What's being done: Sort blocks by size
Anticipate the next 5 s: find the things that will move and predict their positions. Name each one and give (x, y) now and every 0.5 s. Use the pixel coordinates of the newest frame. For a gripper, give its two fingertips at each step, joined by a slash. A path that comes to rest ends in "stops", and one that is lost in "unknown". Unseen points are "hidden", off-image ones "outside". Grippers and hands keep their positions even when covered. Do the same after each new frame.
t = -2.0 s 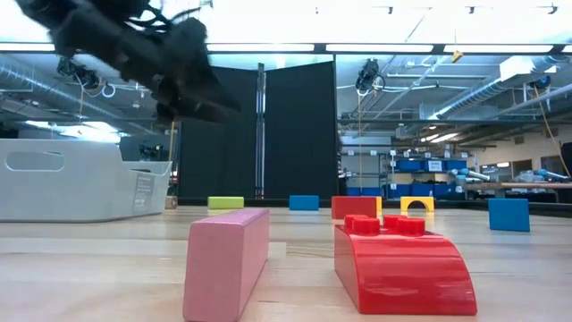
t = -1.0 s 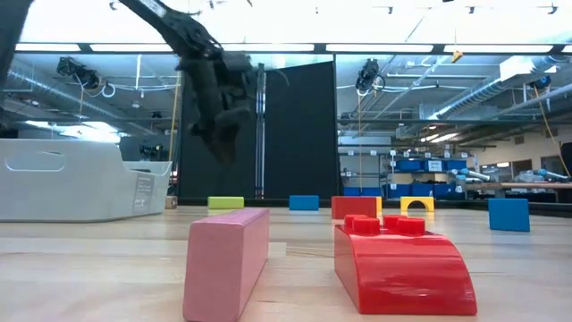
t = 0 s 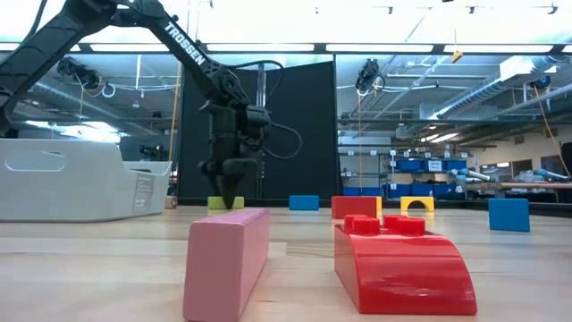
lime green block: (225, 203) (316, 123) (408, 43) (547, 23) hidden hidden hidden hidden hidden hidden hidden
blue block: (509, 215) (509, 215) (509, 215) (509, 215) (509, 215) (509, 215) (509, 215) (509, 215) (509, 215) (497, 208) (478, 196)
robot's left gripper: (223, 207)/(229, 208) (269, 181)/(272, 181) (418, 52)/(421, 44) outside outside outside (320, 21)/(321, 11) (200, 42)/(199, 34) (192, 53)/(191, 45) stops
robot's right gripper: outside outside outside outside outside outside outside (400, 85)/(403, 96) (507, 164)/(499, 162) (513, 214)/(507, 207) (518, 234)/(511, 229)

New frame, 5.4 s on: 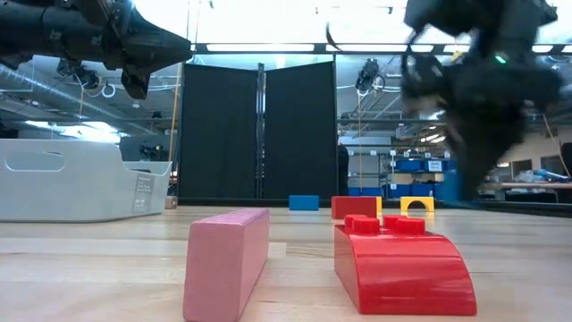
blue block: (462, 187) (256, 99) (122, 110) hidden hidden hidden hidden hidden hidden hidden hidden
long pink block: hidden hidden hidden hidden hidden hidden hidden hidden hidden (313, 97) (517, 46)
robot's left gripper: (192, 52)/(191, 44) (193, 37)/(191, 29) (183, 13)/(180, 4) (168, 10)/outside (187, 58)/(185, 49) (104, 103)/(66, 78) outside outside (6, 204)/outside (322, 87)/(323, 83) (529, 36)/(548, 19)
robot's right gripper: (463, 205)/(459, 206) (217, 89)/(227, 100) (94, 109)/(112, 118) (116, 101)/(146, 118) (288, 41)/(300, 58) (369, 17)/(375, 35) (369, 16)/(376, 34) (369, 15)/(376, 33) (369, 10)/(375, 29) outside outside

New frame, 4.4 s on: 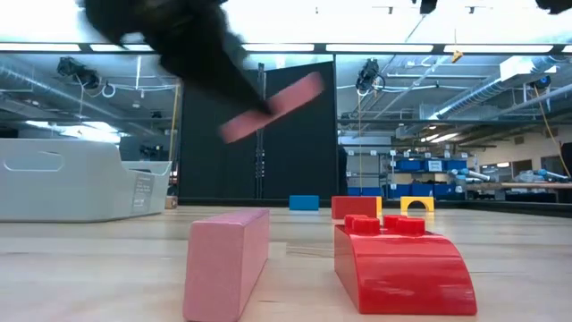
long pink block: (272, 107) (476, 56) hidden hidden hidden hidden hidden hidden hidden hidden hidden
robot's left gripper: (279, 115)/(277, 115) (471, 52)/(483, 40) outside outside outside (277, 20)/(276, 7) (196, 39)/(194, 28) (189, 45)/(187, 34) stops
robot's right gripper: outside outside outside outside outside outside (332, 93)/(348, 98) (350, 163)/(365, 162) (359, 194)/(377, 190) (363, 198)/(378, 194) (359, 188)/(375, 184)

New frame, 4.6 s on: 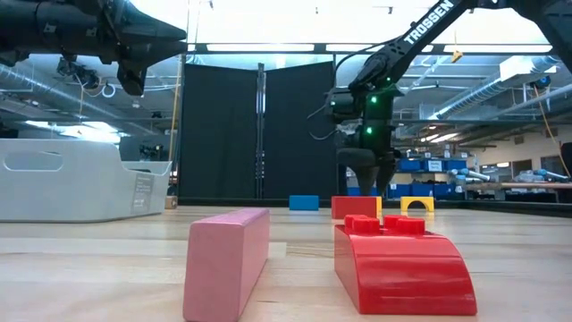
small yellow block: (373, 205) (373, 205) (373, 205) (373, 205) (370, 204) (327, 160) (155, 81) hidden hidden hidden hidden
robot's left gripper: (188, 45)/(186, 34) (188, 45)/(186, 34) (188, 43)/(186, 33) (188, 41)/(185, 30) (188, 42)/(185, 31) (186, 31)/(183, 20) outside outside (168, 10)/outside (189, 78)/(193, 73) (192, 126)/(198, 126)
robot's right gripper: (364, 199)/(379, 195) (360, 187)/(377, 183) (370, 201)/(387, 195) (360, 210)/(376, 202) (365, 207)/(372, 203) (322, 161)/(329, 160) (147, 75)/(161, 86) (82, 110)/(110, 126) (203, 76)/(223, 91) (343, 11)/(354, 28) outside/(369, 6)

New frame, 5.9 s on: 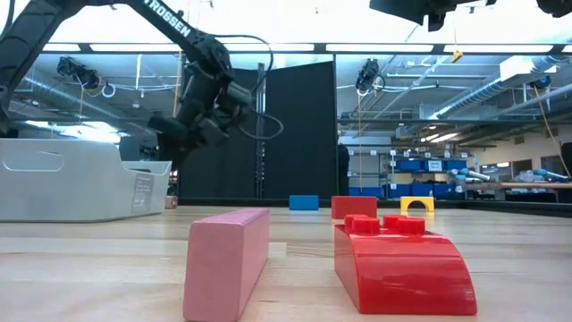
natural wooden block: (165, 202) (165, 202) (165, 202) (190, 175) (266, 123) (410, 47) hidden hidden hidden hidden hidden
robot's left gripper: (172, 169)/(163, 170) (169, 188)/(157, 189) (166, 204)/(154, 208) (168, 201)/(165, 203) (253, 129)/(252, 129) (398, 53)/(399, 46) outside outside outside (330, 39)/(332, 26) (183, 78)/(185, 69)
robot's right gripper: outside/(368, 6) outside/(368, 7) outside/(367, 11) outside/(366, 12) outside outside outside outside outside outside outside

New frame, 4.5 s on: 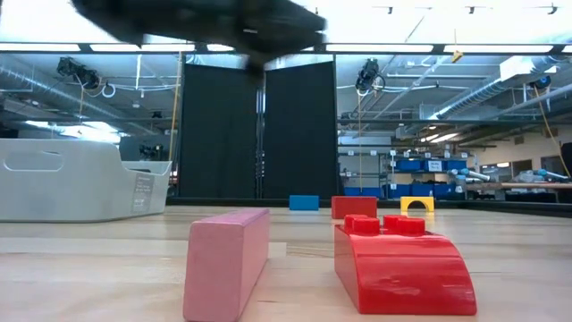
robot's left gripper: (330, 39)/(332, 26) (183, 78)/(185, 69) (53, 99)/(50, 84) outside outside outside outside outside (128, 8)/outside (147, 11)/(151, 0) outside
robot's right gripper: outside outside (352, 1)/(363, 10) outside/(355, 11) (300, 27)/(308, 39) (277, 41)/(287, 49) (278, 40)/(288, 49) (293, 60)/(297, 65) (291, 44)/(298, 52) (300, 91)/(309, 98) (329, 131)/(331, 132)

